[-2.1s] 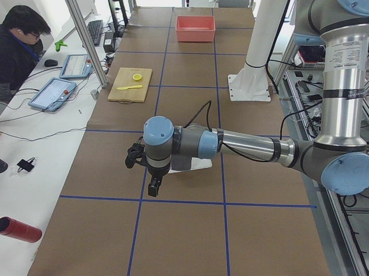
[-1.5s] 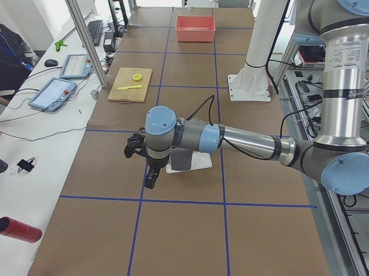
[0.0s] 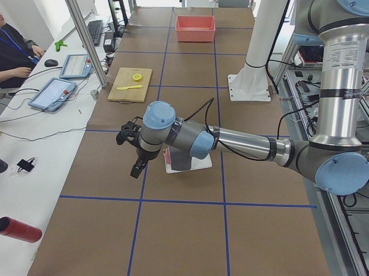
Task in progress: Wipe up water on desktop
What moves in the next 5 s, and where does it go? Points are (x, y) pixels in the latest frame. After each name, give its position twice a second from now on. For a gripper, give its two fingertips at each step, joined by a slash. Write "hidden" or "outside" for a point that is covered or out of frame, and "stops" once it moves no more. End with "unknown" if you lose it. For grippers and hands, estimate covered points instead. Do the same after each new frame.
dark grey cloth: (179, 159) (179, 159) (179, 159) (179, 159) (179, 159) (179, 159) (179, 159) (178, 158) (176, 156) (174, 153) (158, 131)
robot's left gripper: (137, 175)/(148, 157) (156, 167)/(161, 148) (168, 167)/(171, 150) (174, 165)/(177, 149) (176, 160)/(178, 150) (177, 158)/(179, 151) (177, 157)/(179, 152) (178, 156)/(179, 152) (178, 152)/(178, 152) (175, 144)/(175, 144) (152, 122)/(152, 122)

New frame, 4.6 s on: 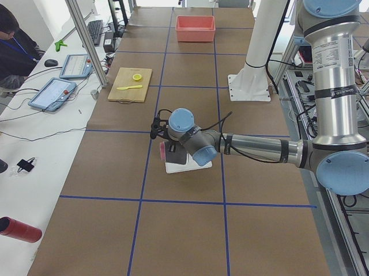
dark grey cloth: (174, 153) (156, 129) (147, 107) (155, 89) (162, 72) (172, 64) (176, 62) (178, 60) (179, 60) (180, 59) hidden
robot's left gripper: (173, 143)/(173, 143) (150, 120)/(150, 120) (143, 96)/(143, 96) (150, 79)/(150, 79) (161, 63)/(161, 63) (172, 57)/(172, 57) (176, 53)/(176, 53) (179, 51)/(179, 51) (180, 50)/(180, 50) (180, 52)/(179, 52) (177, 67)/(175, 55)
robot's right gripper: (180, 7)/(179, 2) (178, 11)/(176, 6) (175, 23)/(171, 19) (173, 42)/(168, 36) (181, 56)/(174, 50) (185, 61)/(178, 55) (184, 62)/(179, 57) (183, 62)/(179, 58) (181, 61)/(180, 60) (180, 60)/(180, 60) (177, 57)/(177, 57)

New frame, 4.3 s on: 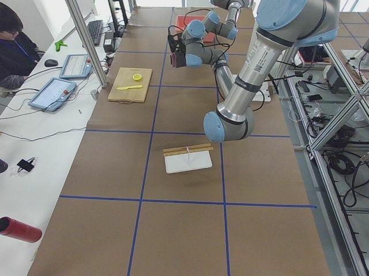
dark grey cloth: (180, 59) hidden hidden hidden (175, 56) (177, 57) (180, 59) (182, 61) (183, 58) (181, 55) (178, 68)
robot's left gripper: (180, 51)/(180, 51) (179, 59)/(178, 52) (170, 76)/(169, 62) (153, 88)/(158, 76) (141, 111)/(149, 102) (126, 155)/(138, 142) (134, 210)/(145, 189) (159, 222)/(165, 198) stops
robot's right gripper: (180, 60)/(180, 60) (179, 59)/(179, 58) (174, 54)/(174, 54) (171, 53)/(171, 52) (170, 53)/(170, 53) (173, 54)/(172, 54) (180, 48)/(180, 48) (184, 51)/(184, 51) (185, 45)/(185, 45) (181, 46)/(181, 46) (177, 63)/(177, 63)

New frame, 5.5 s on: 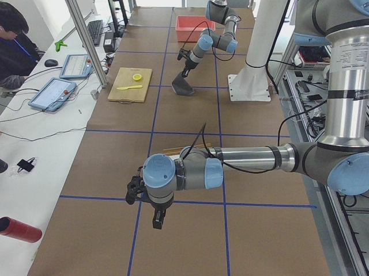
dark grey cloth: (182, 86) (187, 73) (191, 61) (192, 53) (192, 62) (191, 77) (185, 73) (178, 64) (172, 59) (171, 65) (170, 71)
robot's right gripper: (182, 79)/(182, 79) (188, 69)/(188, 69) (194, 52)/(194, 52) (196, 41)/(196, 41) (191, 55)/(191, 55) (192, 71)/(192, 71) (190, 79)/(190, 78) (180, 65)/(180, 65) (175, 45)/(175, 45) (172, 48)/(172, 47) (171, 63)/(171, 63)

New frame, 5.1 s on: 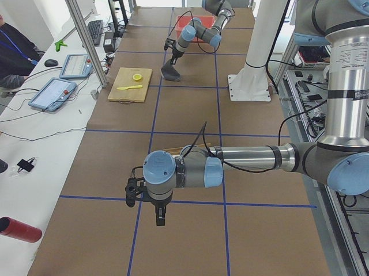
dark grey cloth: (170, 72) (176, 56) (181, 40) (187, 24) (193, 18) (199, 13) (199, 17) (198, 20) (198, 24) (198, 27) (197, 29)
robot's right gripper: (172, 65)/(172, 65) (173, 66)/(173, 66) (176, 38)/(176, 37) (189, 16)/(189, 15) (200, 6)/(200, 5) (201, 5)/(201, 4) (198, 11)/(198, 11) (200, 14)/(200, 14) (200, 20)/(200, 19) (200, 22)/(198, 18) (195, 21)/(194, 15)

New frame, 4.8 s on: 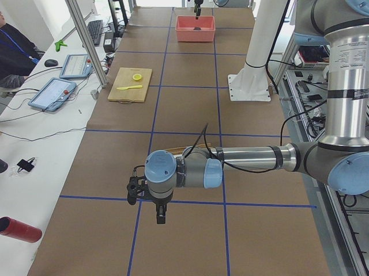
robot's left gripper: (161, 218)/(162, 195) (161, 218)/(162, 195) (161, 218)/(162, 195) (162, 218)/(163, 195) (160, 218)/(162, 195) (158, 212)/(160, 190) (159, 203)/(161, 182) (159, 203)/(162, 182) stops
robot's right gripper: (197, 21)/(196, 15) (187, 19)/(187, 13) (180, 14)/(180, 7) (184, 10)/(186, 5) stops

